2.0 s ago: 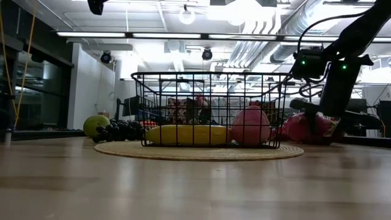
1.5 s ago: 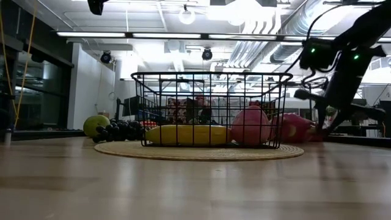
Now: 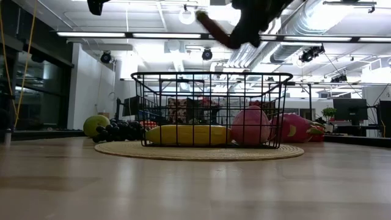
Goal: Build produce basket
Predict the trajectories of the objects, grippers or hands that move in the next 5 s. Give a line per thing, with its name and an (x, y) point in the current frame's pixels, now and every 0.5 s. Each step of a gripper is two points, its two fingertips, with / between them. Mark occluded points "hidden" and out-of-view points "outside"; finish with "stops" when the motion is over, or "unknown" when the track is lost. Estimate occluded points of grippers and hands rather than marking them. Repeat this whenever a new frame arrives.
orange carrot: (217, 31) (212, 67) (208, 103) (209, 104) (212, 115) (215, 131) stops
robot's left gripper: outside outside outside outside outside outside outside outside (136, 2)/outside stops
robot's right gripper: (228, 45)/(228, 47) (226, 100)/(225, 100) (226, 111)/(226, 111) (226, 113)/(226, 113) (226, 113)/(228, 111) (248, 80)/(249, 82) (253, 12)/(254, 29) (255, 3)/(255, 21) (255, 4)/(255, 21) (255, 4)/(255, 21) (255, 8)/(256, 25)

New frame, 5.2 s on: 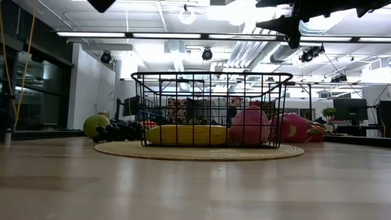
red-orange mango: hidden hidden hidden hidden hidden hidden hidden hidden (127, 2) (161, 13) (189, 37)
robot's left gripper: outside outside outside outside outside outside outside outside (142, 0)/outside (162, 17)/outside (182, 26)/(187, 9)
robot's right gripper: (255, 8)/(256, 25) (256, 11)/(256, 28) (257, 16)/(258, 33) stops

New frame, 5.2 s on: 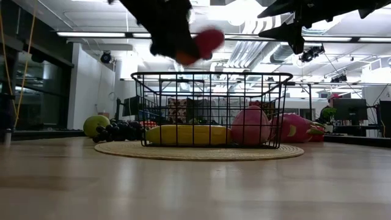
red-orange mango: (200, 46) (200, 69) (201, 92) (199, 114) (195, 126) stops
robot's left gripper: (190, 59)/(198, 52) (191, 113)/(197, 117) (191, 114)/(197, 118) (187, 115)/(194, 120) (184, 67)/(188, 61) outside (158, 16)/outside (158, 21)/outside (157, 23)/outside stops
robot's right gripper: (256, 19)/(258, 35) (256, 19)/(258, 35) (256, 19)/(258, 35) (256, 19)/(258, 35) (256, 19)/(258, 35) (256, 19)/(258, 35) (256, 18)/(258, 34) (280, 44)/(291, 50) (291, 82)/(304, 83) (299, 110)/(312, 109) (303, 115)/(315, 114)

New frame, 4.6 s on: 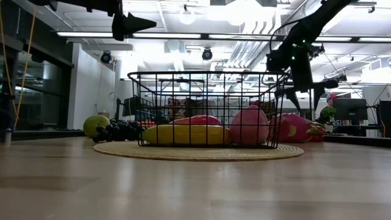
red bell pepper: (310, 132) (310, 132) (322, 132) (334, 132) (345, 132) (345, 132) (348, 132) (354, 133) (358, 133) (356, 127) (334, 126)
robot's right gripper: (301, 111)/(314, 110) (305, 119)/(317, 117) (314, 125)/(316, 124) (323, 105)/(324, 105) (331, 113)/(347, 113) (334, 111)/(362, 107) (331, 120)/(357, 115) (329, 128)/(355, 123) (336, 129)/(362, 123) (340, 126)/(357, 122) (327, 93)/(342, 95)

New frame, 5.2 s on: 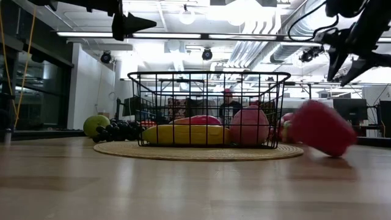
red bell pepper: (322, 128) (283, 134) (273, 134) (273, 134) (273, 134) (273, 134) (273, 134) (270, 134) (265, 128) (262, 113) (280, 89)
robot's right gripper: (329, 82)/(341, 87) (312, 69)/(322, 76) (280, 14)/(284, 36) outside outside outside/(250, 12) (315, 79)/(252, 80) (304, 103)/(243, 99) (304, 135)/(244, 129) (286, 132)/(239, 126) (311, 88)/(280, 96)

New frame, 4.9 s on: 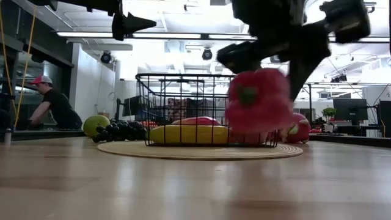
red bell pepper: (260, 101) (362, 40) (261, 1) (246, 3) (231, 6) (232, 72) (233, 100) (238, 116) (241, 126) stops
robot's left gripper: (157, 23)/outside (157, 23)/outside (157, 23)/outside (158, 6)/outside outside outside outside outside outside outside (155, 6)/outside
robot's right gripper: (286, 100)/(257, 104) outside/(351, 57) outside/(263, 1) outside (236, 1)/(239, 14) (235, 84)/(240, 86) (238, 100)/(242, 101) (235, 92)/(244, 95) (235, 19)/(242, 39) outside/(254, 23) outside/(254, 25)

